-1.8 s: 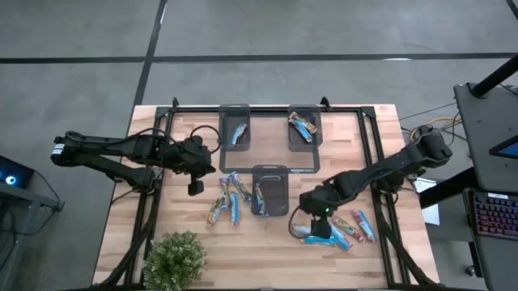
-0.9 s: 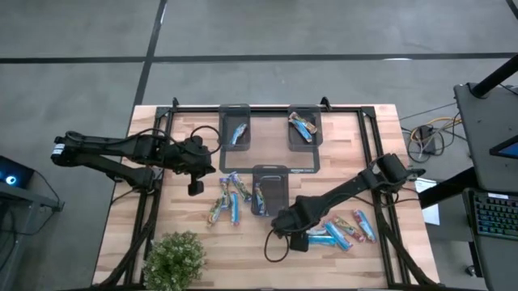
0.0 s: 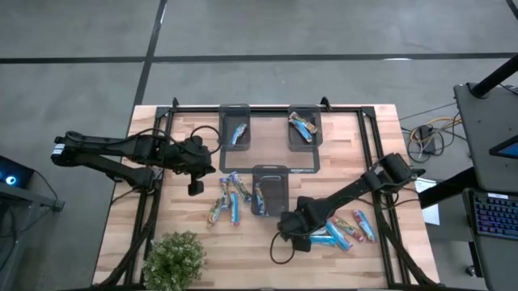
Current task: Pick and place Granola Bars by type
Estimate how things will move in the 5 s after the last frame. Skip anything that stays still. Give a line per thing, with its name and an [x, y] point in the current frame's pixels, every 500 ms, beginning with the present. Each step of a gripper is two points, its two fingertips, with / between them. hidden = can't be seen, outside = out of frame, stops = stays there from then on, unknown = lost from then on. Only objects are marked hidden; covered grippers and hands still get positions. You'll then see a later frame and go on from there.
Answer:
light blue granola bar: [309, 230] [310, 230] [312, 229] [317, 221] [319, 200] [321, 171] [321, 144] [322, 125] [316, 119] [309, 121] [308, 125]
robot's right gripper: [298, 234]/[300, 222] [299, 233]/[301, 223] [300, 230]/[300, 227] [307, 223]/[307, 220] [306, 199]/[307, 197] [311, 172]/[312, 170] [311, 138]/[313, 136] [316, 110]/[318, 110] [310, 109]/[312, 109] [303, 112]/[305, 112] [302, 117]/[303, 117]

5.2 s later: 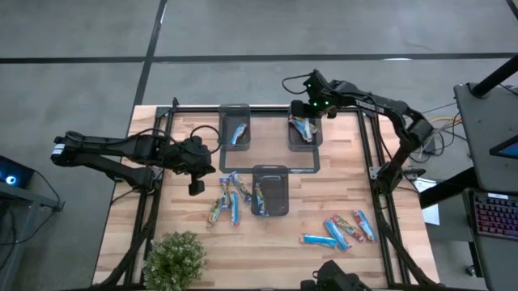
robot's left gripper: [214, 171]/[214, 171] [214, 171]/[214, 171] [214, 171]/[214, 171] [214, 171]/[214, 171] [215, 171]/[215, 171] [215, 171]/[215, 171] [219, 167]/[219, 167] [220, 157]/[224, 169] [217, 159]/[225, 170] [219, 161]/[232, 166] [213, 176]/[227, 177]
robot's right gripper: [301, 117]/[303, 118] [301, 117]/[304, 118] [299, 118]/[307, 118] [298, 118]/[305, 119] [301, 115]/[302, 115] [304, 134]/[304, 134] [309, 156]/[309, 156] stops

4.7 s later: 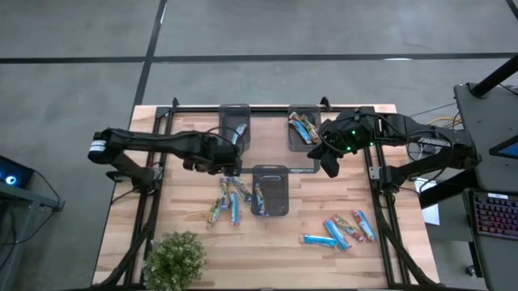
dark blue and brown granola bar: [225, 193] [225, 193] [225, 193] [225, 193] [225, 193] [225, 193] [225, 193] [224, 193] [223, 191] [229, 185] [242, 182]
robot's left gripper: [214, 168]/[228, 171] [219, 180]/[234, 180] [219, 185]/[233, 185] [217, 187]/[230, 187] [217, 188]/[231, 188] [217, 190]/[230, 190] [219, 190]/[228, 190] [221, 190]/[226, 190] [222, 190]/[225, 190] [227, 182]/[230, 183] [246, 167]/[249, 167]

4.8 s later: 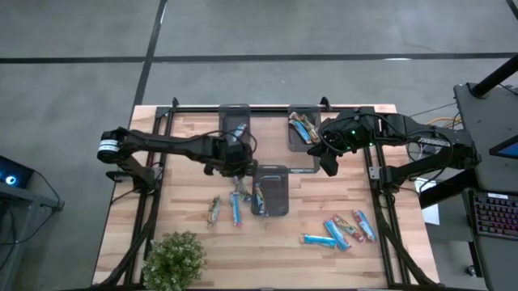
dark blue and brown granola bar: [237, 180] [249, 184] [261, 188] [267, 192] [270, 193] [276, 194] stops
robot's left gripper: [240, 174]/[243, 174] [255, 164]/[259, 164] [266, 177]/[269, 177] [267, 184]/[270, 184] [267, 186]/[271, 185] [270, 189]/[277, 189] [270, 190]/[275, 190] [263, 186]/[263, 186] [244, 181]/[244, 181] [242, 178]/[242, 178] [229, 167]/[229, 167]

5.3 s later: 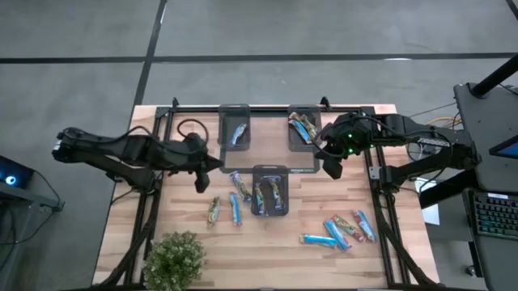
robot's right gripper: [316, 157]/[316, 157] [315, 160]/[315, 160] [321, 158]/[321, 158] [329, 166]/[329, 166] [332, 184]/[332, 184] [336, 221]/[336, 221] [328, 234]/[328, 229] [328, 241]/[327, 226] [324, 244]/[324, 227] [318, 247]/[319, 231] [314, 247]/[315, 231]

